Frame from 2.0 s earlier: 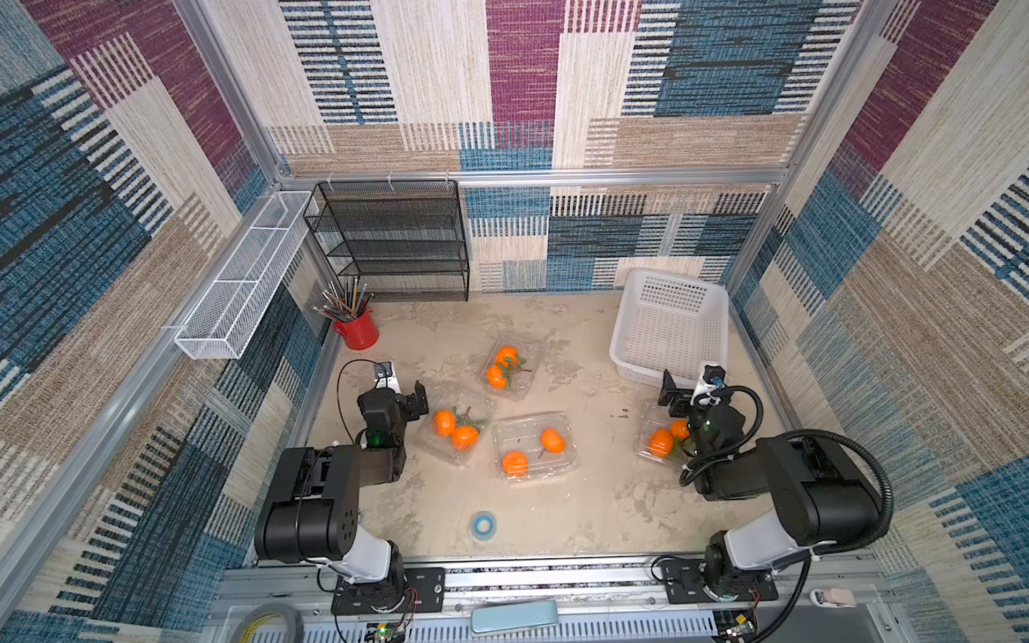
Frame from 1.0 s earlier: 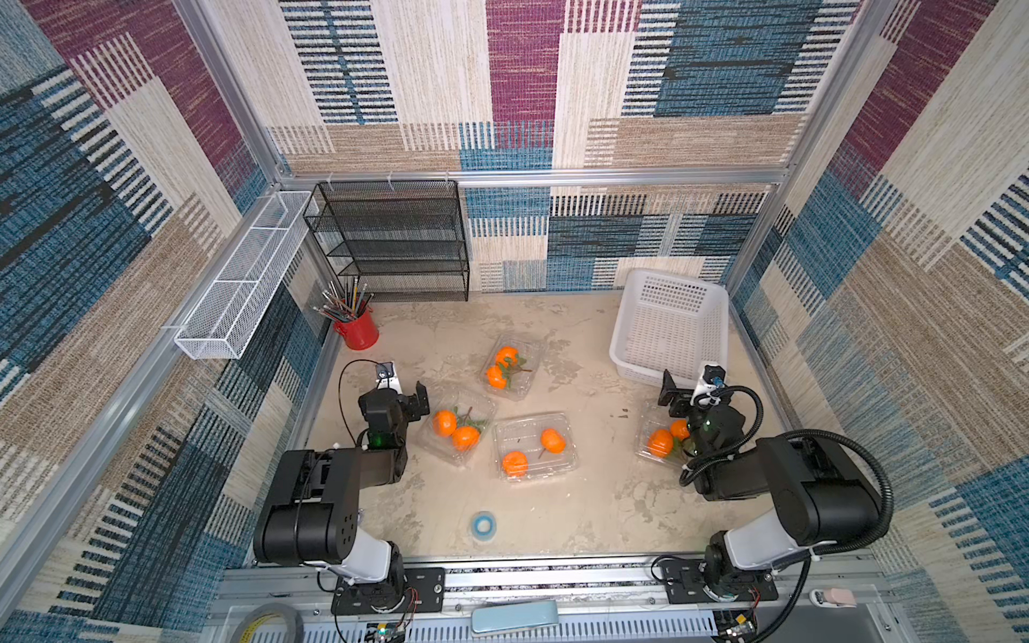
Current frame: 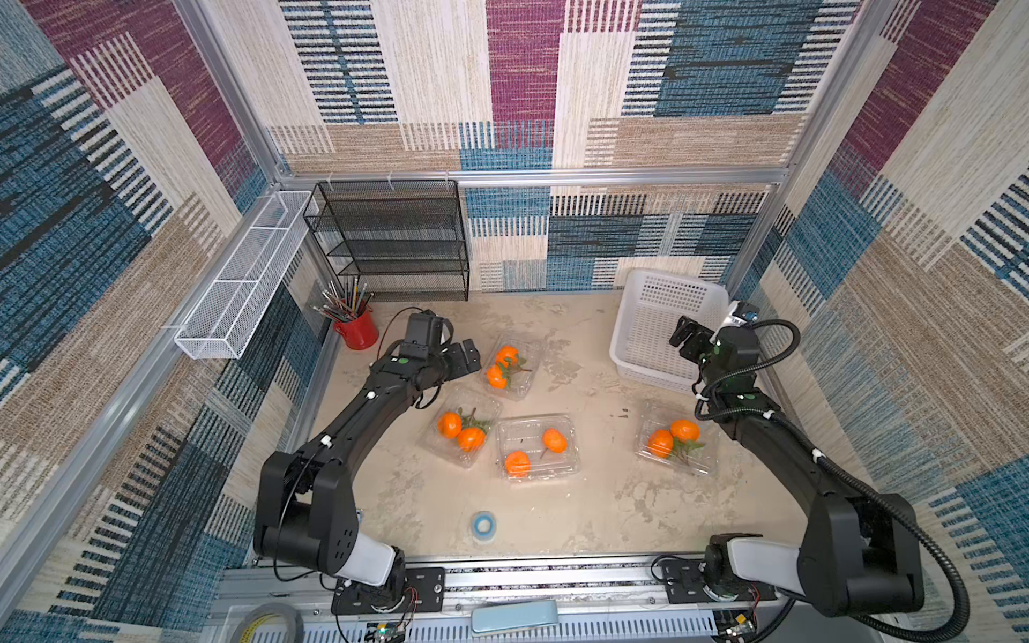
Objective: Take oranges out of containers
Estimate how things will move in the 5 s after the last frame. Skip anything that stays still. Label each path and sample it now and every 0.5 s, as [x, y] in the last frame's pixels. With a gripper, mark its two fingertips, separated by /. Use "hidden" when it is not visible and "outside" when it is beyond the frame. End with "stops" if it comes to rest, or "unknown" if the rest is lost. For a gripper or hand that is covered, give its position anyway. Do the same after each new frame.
white plastic basket: [669, 328] [669, 328] [669, 329] [687, 331] [705, 321] stops
clear clamshell with oranges: [508, 367] [508, 367] [508, 367] [508, 367] [508, 367] [508, 367] [508, 367] [508, 367] [508, 367] [508, 368] [531, 366]
robot's left gripper: [444, 369]/[480, 355] [513, 379]/[548, 367] [519, 384]/[552, 373] [518, 382]/[551, 372] [519, 382]/[551, 371] [518, 382]/[550, 372] [518, 383]/[550, 372] [514, 379]/[548, 369] [467, 374]/[505, 363] [481, 363]/[511, 345] [502, 354]/[531, 337]
robot's right gripper: [681, 318]/[717, 336] [610, 314]/[640, 323] [605, 327]/[627, 329] [634, 343]/[642, 342] [660, 334]/[665, 332] [666, 334]/[672, 331] [664, 330]/[678, 325] [648, 314]/[689, 309] [595, 331]/[629, 333] [546, 355]/[573, 360] [542, 359]/[567, 366]

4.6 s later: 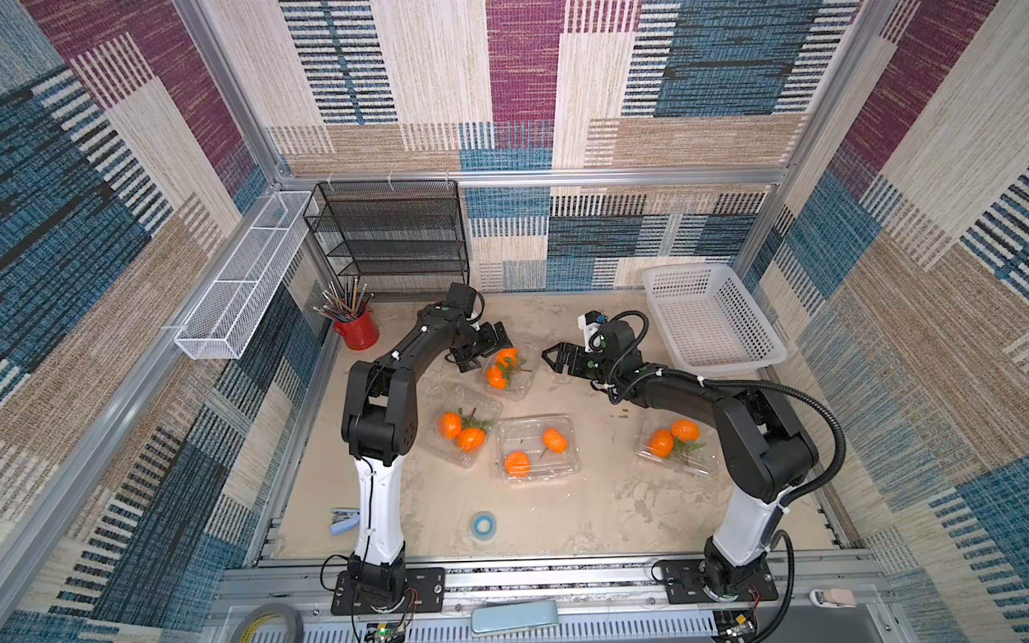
clear clamshell with oranges: [508, 368] [539, 366] [561, 364] [566, 363] [566, 362] [569, 356] stops
robot's left gripper: [482, 364]/[512, 346] [517, 348]/[546, 331] [524, 324]/[554, 306] [518, 367]/[547, 343] [533, 366]/[559, 341] [549, 351]/[575, 327] [536, 345]/[567, 327] [509, 369]/[544, 355] [524, 339]/[555, 328] [531, 337]/[560, 326] [535, 341]/[563, 329]
robot's right gripper: [543, 354]/[569, 360] [544, 359]/[570, 367] [583, 344]/[611, 354] [578, 325]/[610, 325] [573, 343]/[604, 344] [580, 345]/[609, 351] [582, 358]/[610, 368] [586, 343]/[615, 352] [592, 346]/[621, 356] [596, 325]/[620, 338] [590, 348]/[609, 359]

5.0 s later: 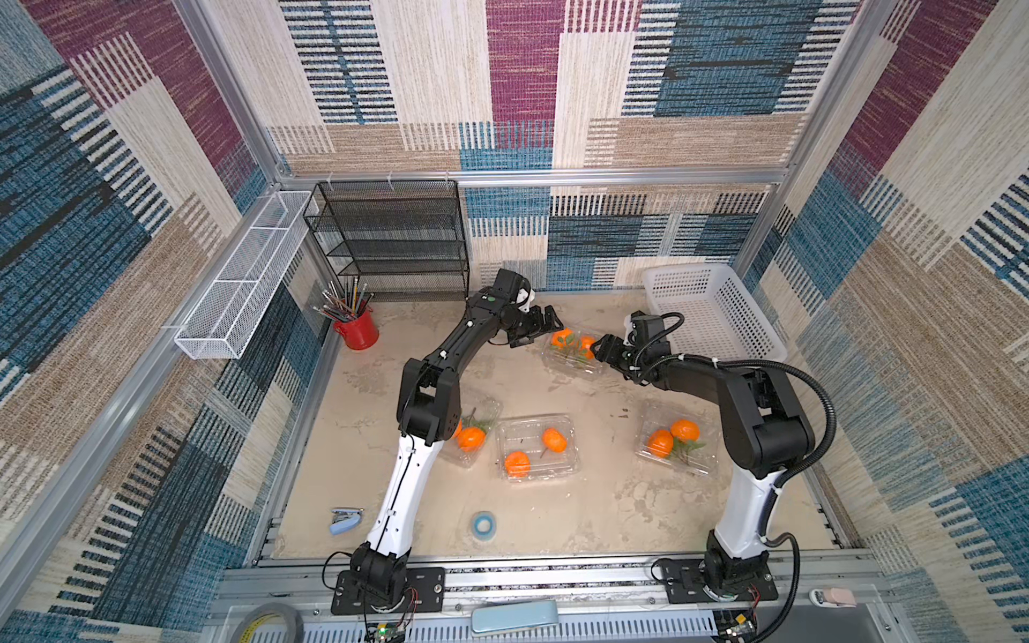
clear clamshell with oranges: [574, 350] [555, 347] [550, 350] stops
robot's left gripper: [535, 340]/[563, 328] [518, 349]/[547, 334] [502, 339]/[532, 325] [511, 343]/[540, 329] [500, 359]/[529, 344] [506, 351]/[533, 334] [506, 352]/[534, 335] [507, 355]/[535, 338] [508, 354]/[535, 337] [513, 353]/[539, 336] [504, 341]/[528, 322]
robot's right gripper: [592, 348]/[610, 358] [569, 349]/[587, 358] [571, 340]/[593, 347] [555, 343]/[576, 348] [571, 345]/[593, 353] [566, 356]/[582, 365] [561, 354]/[575, 363] [561, 352]/[571, 362] [560, 353]/[566, 365] [560, 354]/[562, 366] [560, 349]/[560, 357]

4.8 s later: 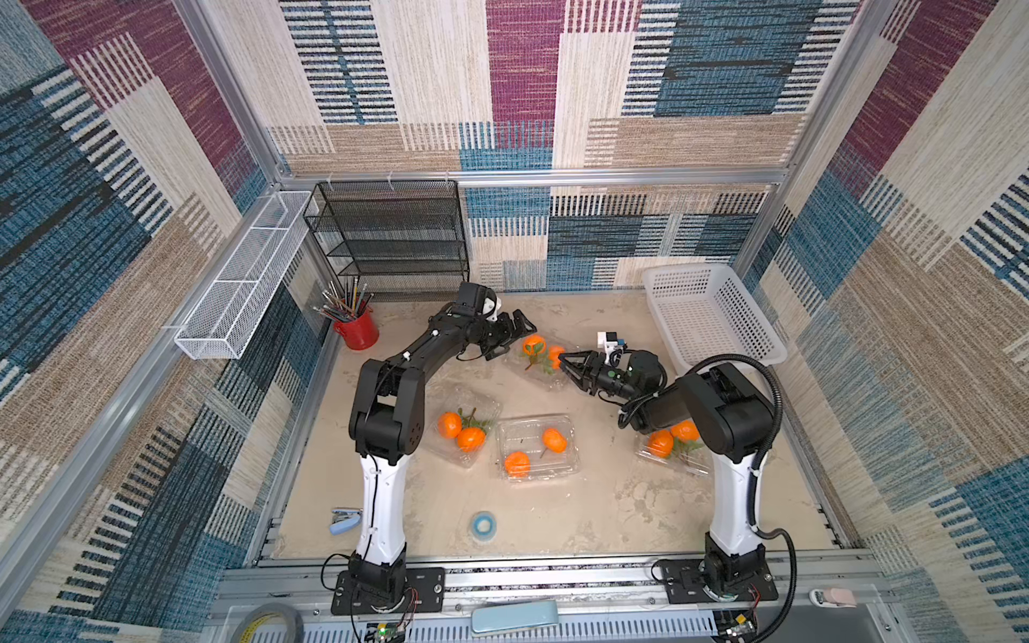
clear clamshell with oranges: [542, 355] [542, 345] [548, 334] [553, 330] [550, 332] [546, 334] stops
robot's left gripper: [511, 348]/[536, 330] [498, 343]/[520, 321] [510, 355]/[524, 331] [520, 363]/[533, 343] [525, 364]/[536, 345] [527, 367]/[537, 349] stops
robot's right gripper: [560, 356]/[560, 364] [560, 345]/[560, 351] [568, 331]/[566, 338] [574, 333]/[572, 340] [570, 333]/[568, 339] [565, 336]/[563, 342] [557, 339]/[555, 345] [554, 337]/[550, 345] [555, 333]/[551, 342] [552, 331]/[549, 340] [547, 340]/[545, 353]

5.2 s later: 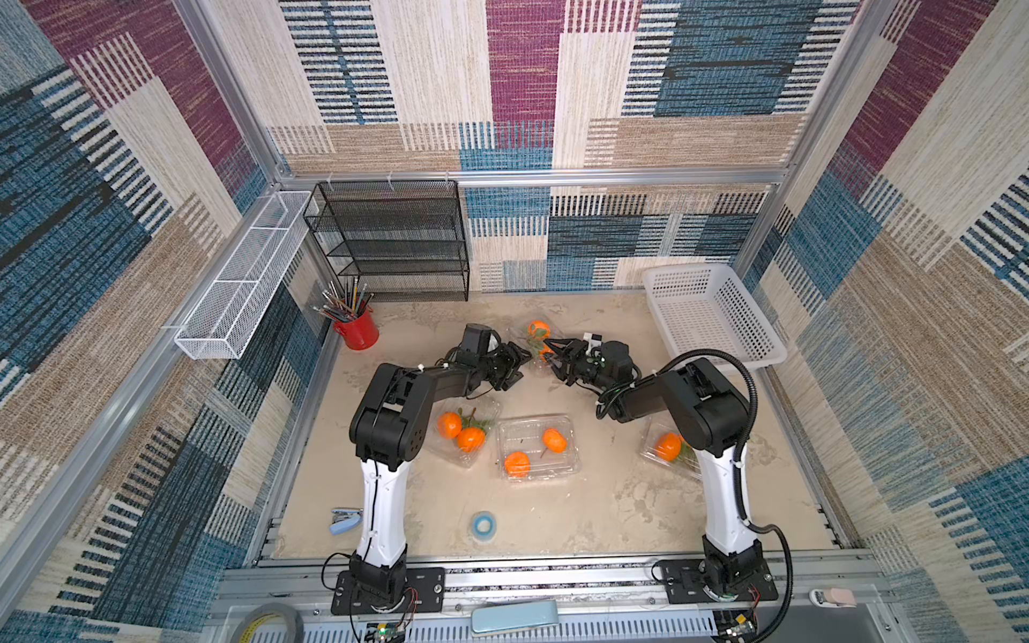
clear clamshell with oranges: [537, 338] [532, 336] [535, 338] [539, 334] [547, 334] [556, 350] [554, 346] [550, 337] stops
robot's left gripper: [524, 374]/[535, 356] [527, 376]/[538, 358] [522, 374]/[533, 356] [514, 367]/[527, 344] [501, 352]/[522, 328] [501, 334]/[527, 316] [512, 345]/[535, 325] [523, 342]/[546, 323] [515, 340]/[538, 321] [519, 334]/[541, 315] [524, 339]/[545, 318]
robot's right gripper: [544, 341]/[543, 354] [538, 339]/[534, 353] [543, 336]/[540, 350] [550, 325]/[552, 342] [556, 322]/[575, 343] [568, 324]/[596, 334] [571, 354]/[599, 365] [554, 320]/[578, 331] [566, 320]/[587, 333] [560, 313]/[578, 324] [558, 320]/[575, 332]

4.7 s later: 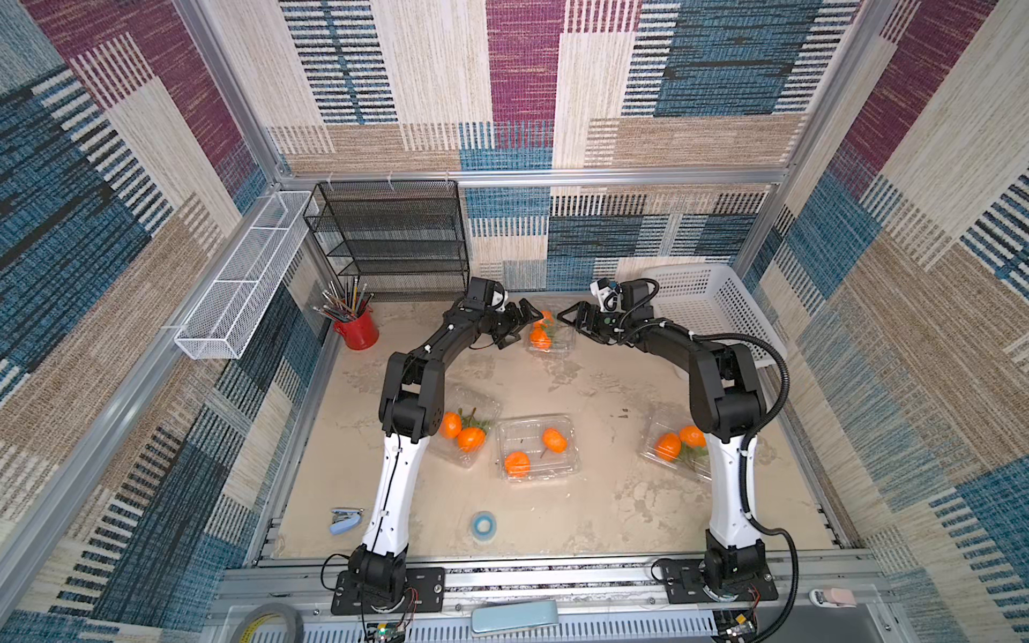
clear clamshell with oranges: [548, 334] [548, 334] [547, 334] [547, 334] [545, 331] [540, 333] [542, 344] [544, 345] [546, 347] [547, 351] [547, 356]
robot's right gripper: [559, 316]/[576, 327] [560, 316]/[577, 327] [561, 314]/[577, 325] [559, 314]/[574, 326] [556, 312]/[572, 324] [549, 325]/[565, 336] [562, 330]/[580, 343] [562, 316]/[578, 328] [560, 316]/[574, 328] [555, 322]/[569, 335] [557, 336]/[567, 353]

